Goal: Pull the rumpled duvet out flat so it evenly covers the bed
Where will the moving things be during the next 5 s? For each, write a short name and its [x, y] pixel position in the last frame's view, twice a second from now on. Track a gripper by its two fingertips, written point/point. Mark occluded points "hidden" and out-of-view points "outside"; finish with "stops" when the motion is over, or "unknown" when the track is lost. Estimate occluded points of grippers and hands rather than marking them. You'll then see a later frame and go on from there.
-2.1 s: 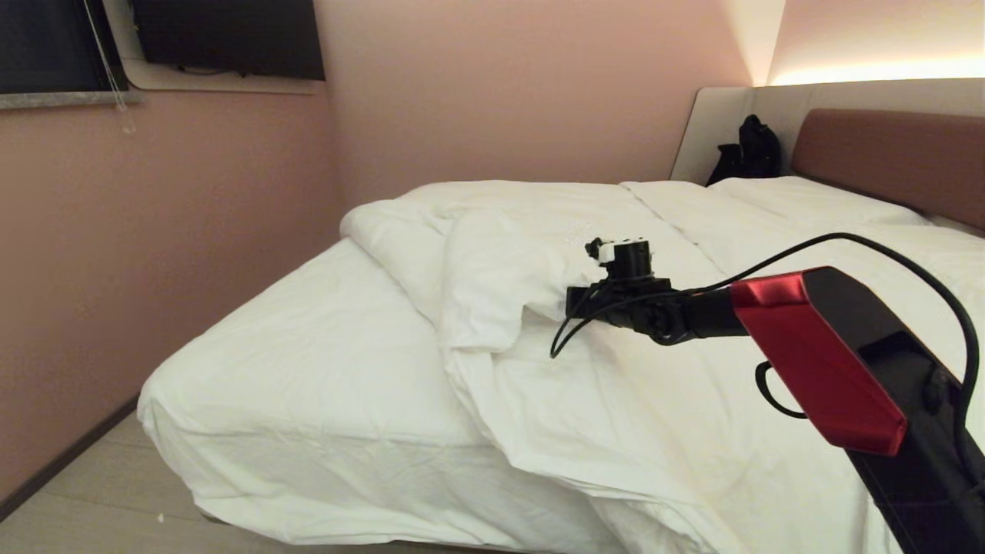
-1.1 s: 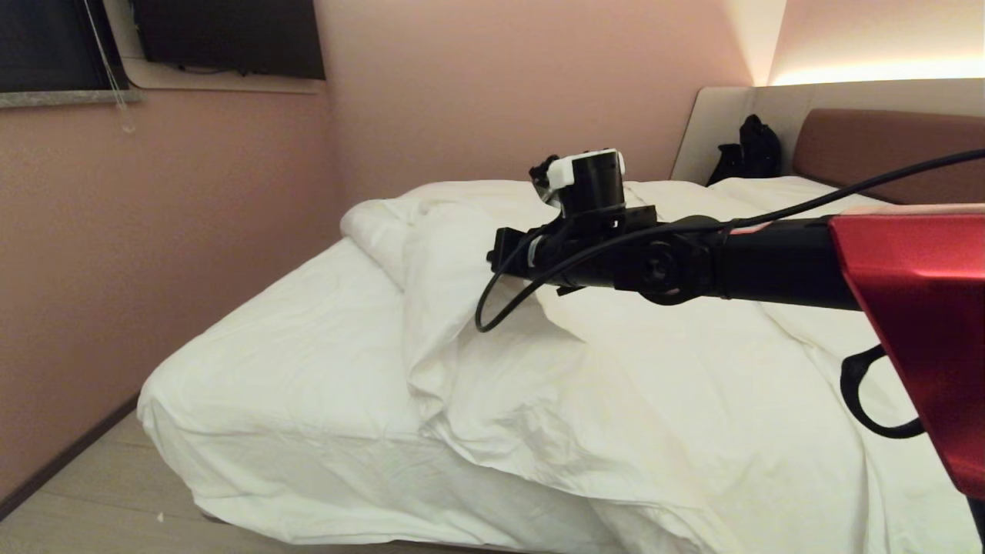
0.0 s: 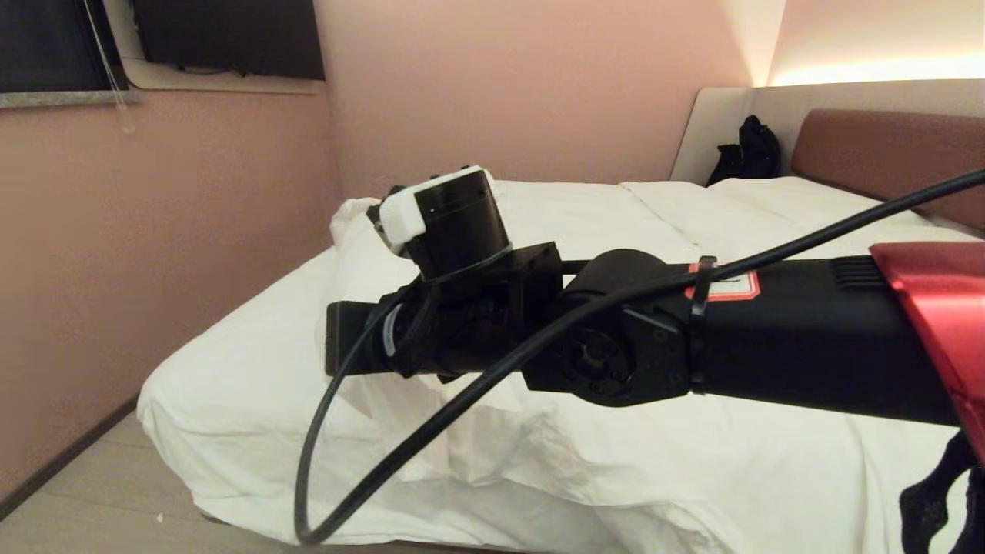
white duvet: [656, 345] [647, 350] [638, 355] [634, 359] [631, 362] stops
robot's right gripper: [323, 346]/[323, 346] [242, 418]/[242, 418] [191, 467]/[192, 467] [150, 506]/[151, 505] [147, 522]/[148, 521] [130, 530]/[206, 494] [103, 536]/[243, 473] [219, 454]/[352, 409] [416, 319]/[506, 320] [543, 284]/[576, 292] [581, 318]/[581, 318]

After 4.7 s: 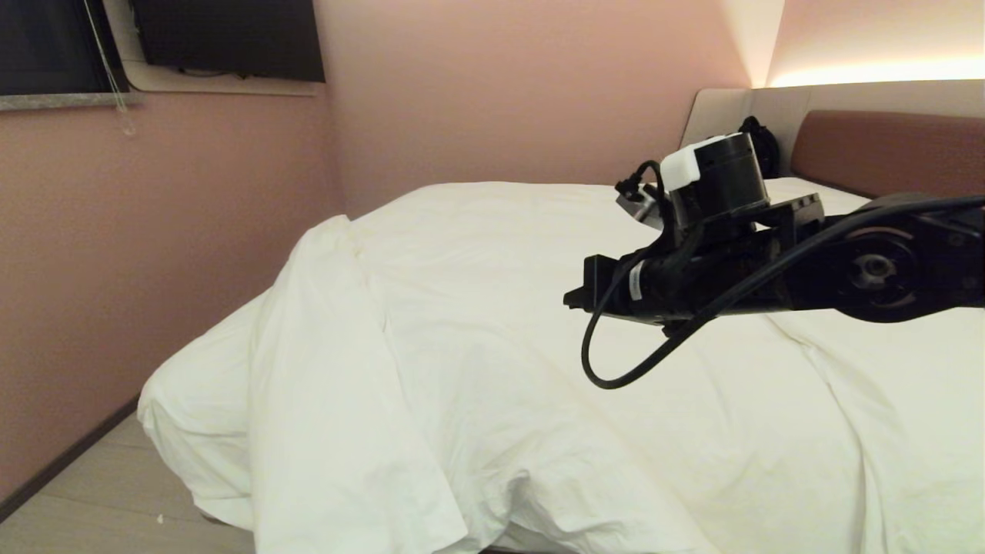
robot's right gripper: [567, 300]/[568, 300] [591, 328]/[591, 328] [587, 355]/[597, 350] [553, 384]/[582, 357] [506, 420]/[541, 377] [495, 432]/[534, 385] [503, 414]/[543, 373] [508, 415]/[548, 378] [513, 420]/[555, 384] [518, 415]/[547, 392] [523, 403]/[524, 402]

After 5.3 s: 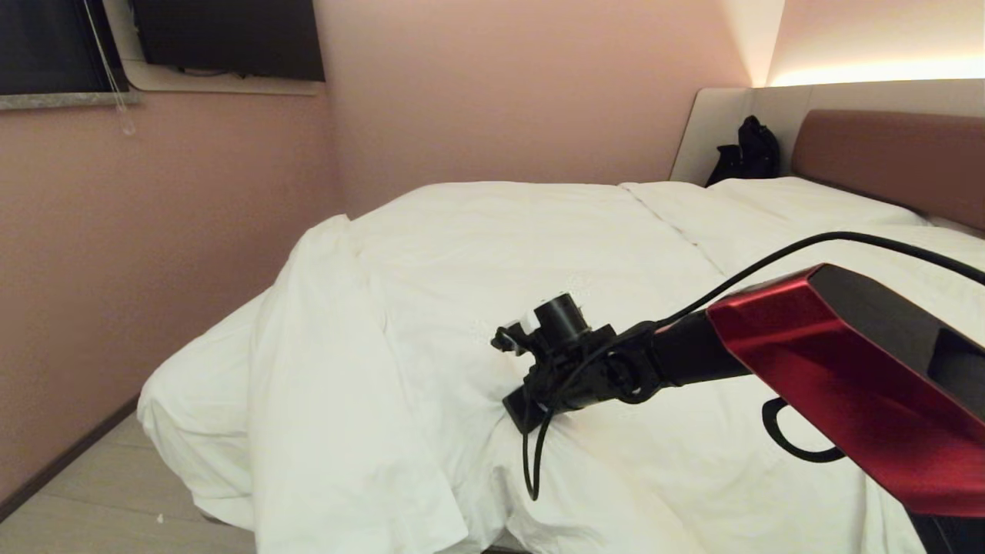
robot's right gripper: [508, 406]/[510, 405] [461, 448]/[462, 447] [441, 491]/[442, 489] [425, 526]/[444, 505] [416, 500]/[464, 459] [503, 380]/[562, 351] [759, 288]/[828, 298] [957, 277]/outside outside outside outside

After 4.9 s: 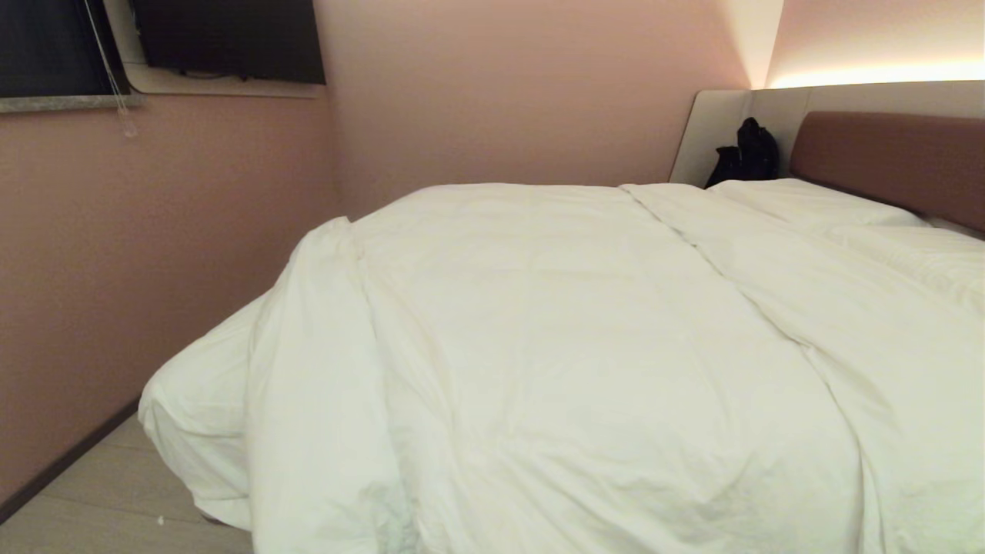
robot's left gripper: outside outside outside outside outside outside outside outside outside outside [165, 352]/[167, 351]

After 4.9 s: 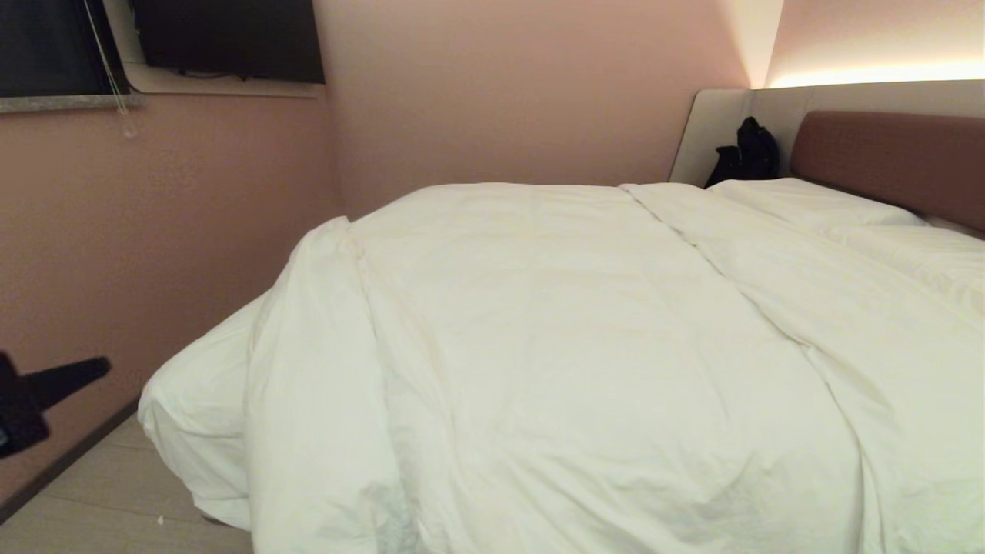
robot's left gripper: [117, 363]/[120, 362] [258, 360]/[261, 359] [320, 388]/[322, 387] [325, 393]/[357, 387] [317, 395]/[371, 391] [318, 397]/[379, 402] [323, 406]/[385, 414] [331, 412]/[391, 420] stops

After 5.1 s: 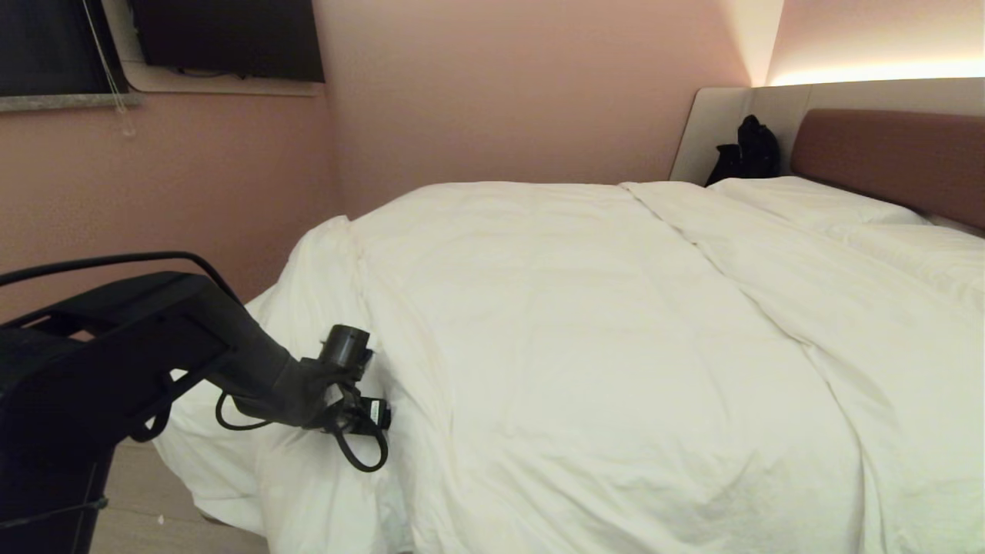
robot's left gripper: [333, 415]/[392, 420] [325, 395]/[388, 391] [314, 386]/[380, 377] [329, 396]/[389, 382] [337, 411]/[395, 397] [337, 415]/[395, 402] [349, 413]/[382, 406] [360, 409]/[370, 407] [350, 414]/[358, 412] [312, 405]/[317, 404] [208, 396]/[214, 395]

